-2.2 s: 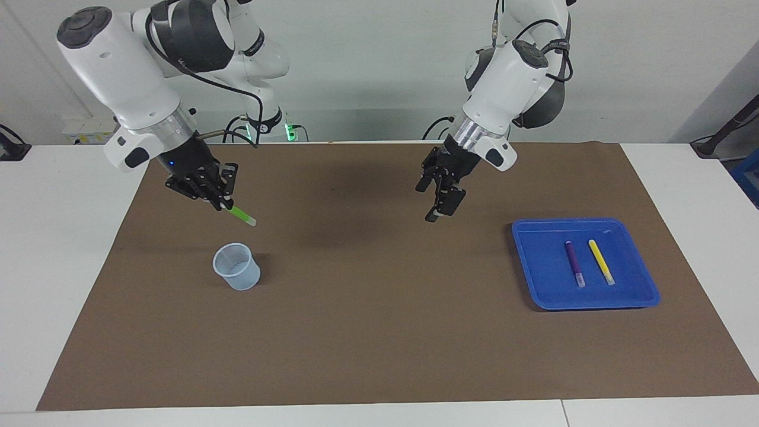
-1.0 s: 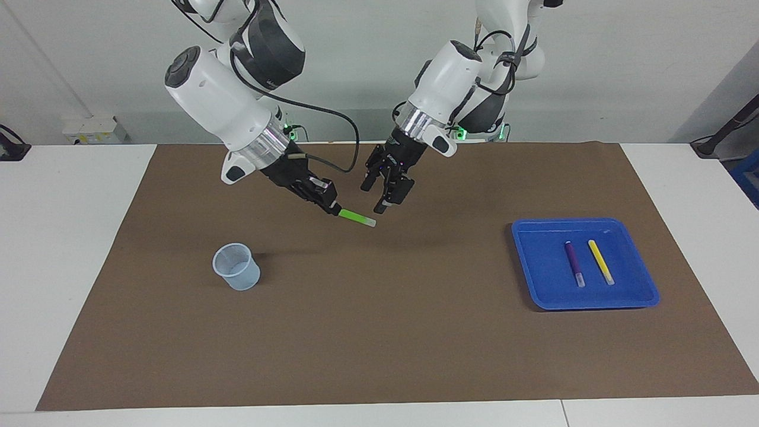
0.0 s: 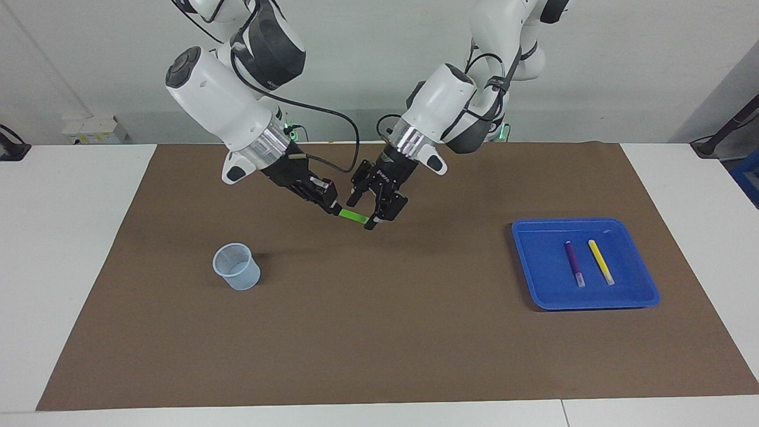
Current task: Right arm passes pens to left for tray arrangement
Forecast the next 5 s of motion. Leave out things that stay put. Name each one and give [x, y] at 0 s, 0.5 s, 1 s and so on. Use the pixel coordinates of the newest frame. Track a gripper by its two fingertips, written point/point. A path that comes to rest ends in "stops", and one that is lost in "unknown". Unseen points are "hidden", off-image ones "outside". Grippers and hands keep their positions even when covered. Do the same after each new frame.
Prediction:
green pen: [352, 216] [352, 216] [352, 216] [352, 216] [352, 216] [353, 216] [355, 218] [366, 222] [391, 228] [415, 234] [467, 243]
robot's left gripper: [368, 229]/[350, 208] [359, 229]/[345, 211] [358, 230]/[345, 213] [356, 231]/[346, 218] [358, 230]/[349, 219] [355, 228]/[350, 222] [354, 228]/[351, 223] [359, 231]/[356, 226] [362, 230]/[362, 225] [405, 241]/[406, 237] [463, 252]/[466, 248]
robot's right gripper: [333, 210]/[338, 211] [333, 210]/[338, 211] [333, 210]/[338, 211] [333, 210]/[338, 211] [333, 210]/[338, 211] [333, 210]/[338, 211] [333, 210]/[339, 211] [321, 204]/[341, 210] [238, 200]/[274, 204] [172, 193]/[213, 196] [172, 191]/[213, 194]

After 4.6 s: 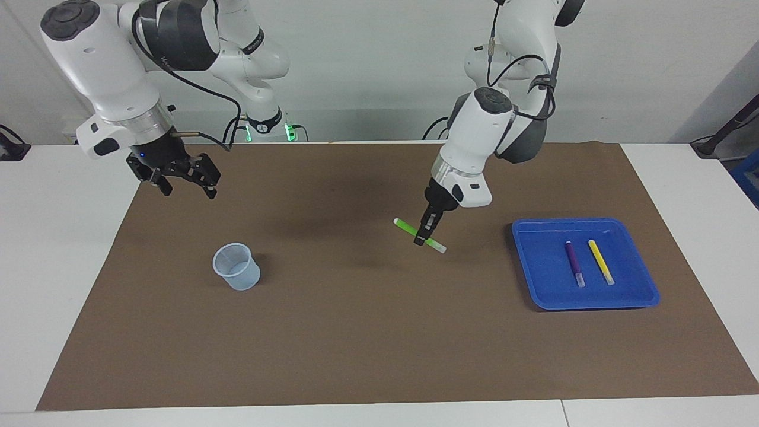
green pen: [420, 235] [478, 245] [525, 243] [549, 249] [553, 262] [548, 267] stops
robot's left gripper: [419, 245]/[420, 240] [475, 254]/[479, 250] [521, 251]/[526, 249] [548, 252]/[554, 251] [548, 269]/[554, 269] [545, 271]/[551, 271] [544, 271]/[552, 271] [542, 268]/[571, 267] [560, 244]/[594, 242] [546, 217]/[583, 214] [529, 202]/[564, 198]

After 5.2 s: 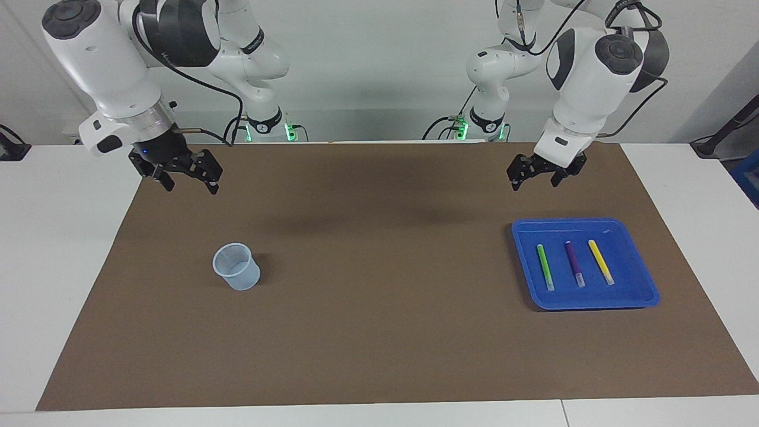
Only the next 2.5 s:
robot's left gripper: [516, 187]/[553, 183] [544, 189]/[580, 184] [536, 197]/[572, 192] [541, 193]/[577, 188] [539, 190]/[576, 186] [535, 190]/[572, 186]

